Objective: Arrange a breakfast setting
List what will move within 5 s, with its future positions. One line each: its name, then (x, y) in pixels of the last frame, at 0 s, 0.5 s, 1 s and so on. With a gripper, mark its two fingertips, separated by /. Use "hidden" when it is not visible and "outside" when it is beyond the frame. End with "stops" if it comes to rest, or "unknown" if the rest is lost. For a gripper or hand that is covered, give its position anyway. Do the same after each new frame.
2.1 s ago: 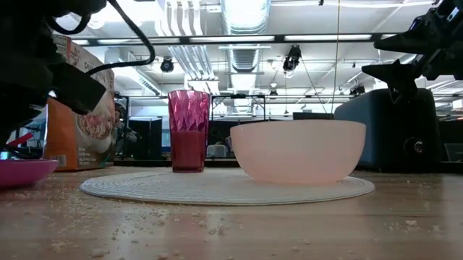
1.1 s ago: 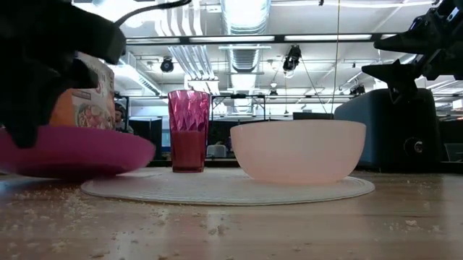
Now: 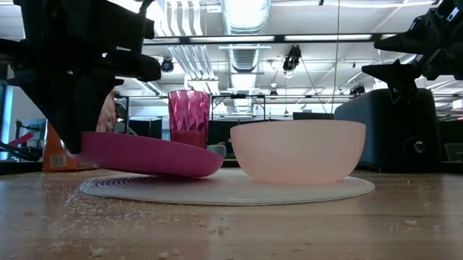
magenta plate: (143, 155) (146, 161) (149, 167) (151, 170) stops
robot's left gripper: (84, 149)/(81, 149) (94, 147)/(82, 150) (86, 105)/(68, 106) (111, 40)/(96, 31) (110, 22)/(95, 14) (110, 27)/(97, 20) (124, 42)/(118, 37) (130, 48)/(126, 44) (131, 52)/(126, 48) (130, 53)/(125, 49) (128, 54)/(122, 49)
robot's right gripper: (379, 64)/(368, 83) (379, 64)/(368, 83) (379, 64)/(368, 83) (379, 64)/(368, 83) (379, 64)/(368, 83) (379, 64)/(368, 82) (378, 55)/(367, 76) (369, 41)/(364, 64) (371, 28)/(365, 51) (366, 61)/(377, 80) (396, 52)/(419, 63)

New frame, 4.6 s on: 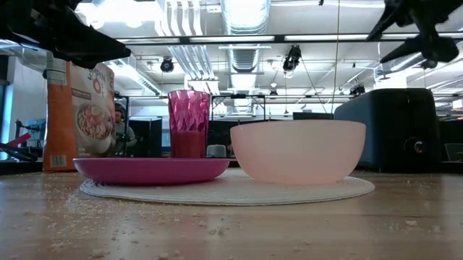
clear glass: hidden hidden hidden hidden hidden hidden hidden hidden hidden (454, 118) (389, 119)
utensil with light blue handle: hidden hidden hidden hidden hidden hidden hidden hidden hidden (460, 141) (404, 104)
robot's left gripper: (130, 53)/(125, 49) (127, 54)/(121, 50) (116, 63)/(108, 58) (111, 67)/(102, 63) (108, 70)/(98, 66) (108, 70)/(98, 66) (111, 68)/(101, 64) (111, 67)/(102, 63) (114, 63)/(105, 59) stops
robot's right gripper: (366, 59)/(379, 77) (402, 49)/(428, 59) (453, 37)/outside outside outside outside outside outside outside (451, 107)/(451, 107) (370, 112)/(370, 112)

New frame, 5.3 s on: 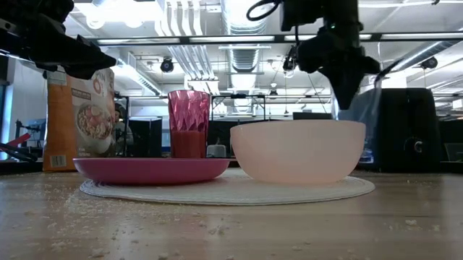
clear glass: (357, 124) (311, 130) (282, 132) (259, 135) (260, 139) (260, 139) (257, 139) stops
utensil with light blue handle: (369, 108) (322, 116) (292, 121) (268, 127) (271, 130) (270, 130) (267, 131) (262, 132) stops
robot's left gripper: (114, 63)/(105, 58) (114, 62)/(105, 57) (114, 65)/(105, 59) (115, 65)/(106, 60) (116, 64)/(108, 59) (116, 64)/(108, 58) (116, 63)/(107, 57) (116, 63)/(107, 58) (116, 62)/(108, 57) (115, 61)/(106, 56) (108, 59)/(96, 52)
robot's right gripper: (343, 115)/(343, 115) (300, 120)/(300, 121) (267, 124)/(267, 124) (254, 131)/(254, 131) (258, 134)/(258, 134) (257, 134)/(257, 134) (256, 134)/(257, 134) (252, 118)/(254, 118) (255, 94)/(256, 95) (279, 60)/(282, 62) (314, 35)/(318, 39)

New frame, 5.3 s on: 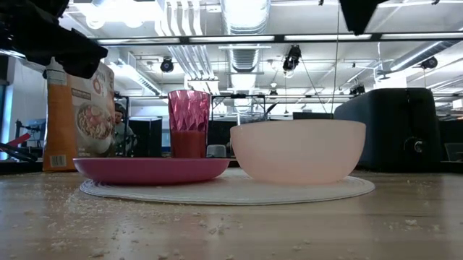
robot's left gripper: (106, 53)/(93, 46) (106, 48)/(94, 39) (113, 54)/(104, 46) (115, 52)/(106, 44) (117, 51)/(109, 44) (118, 46)/(110, 37) (124, 39)/(116, 30) (128, 40)/(120, 31) stops
robot's right gripper: (356, 36)/(360, 40) (368, 49)/(369, 54) (343, 61)/(344, 64) (339, 58)/(339, 64) (347, 74)/(345, 80) (355, 94)/(353, 100) (355, 100)/(354, 105) (356, 100)/(354, 105) (353, 94)/(353, 99) (358, 67)/(358, 73) (364, 58)/(363, 64)

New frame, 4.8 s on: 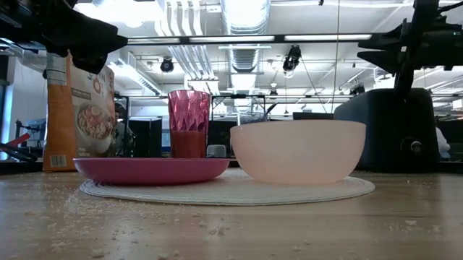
robot's left gripper: (127, 42)/(119, 33) (128, 43)/(120, 34) (129, 34)/(121, 25) (132, 10)/outside (158, 34)/(161, 26) (130, 59)/(144, 50) (86, 55)/(109, 49) (50, 63)/(78, 58) (17, 81)/(58, 81) (30, 95)/(71, 99) (47, 96)/(85, 102)

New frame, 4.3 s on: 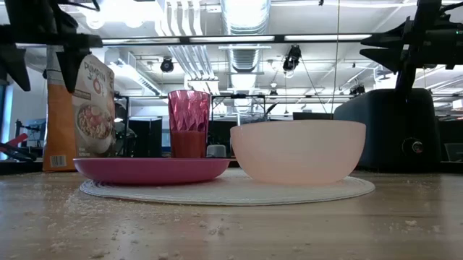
orange and white cereal box: (80, 105) (80, 105) (80, 105) (81, 105) (85, 108) (90, 111) (94, 112) (99, 108) (106, 94) (113, 57) (126, 25)
robot's left gripper: (29, 90)/(69, 92) (50, 95)/(87, 99) (40, 98)/(78, 105) (50, 97)/(86, 104) (61, 97)/(93, 105) (82, 101)/(110, 105) (89, 102)/(98, 103) (99, 98)/(99, 98) (119, 59)/(119, 59) (123, 16)/(123, 16) outside

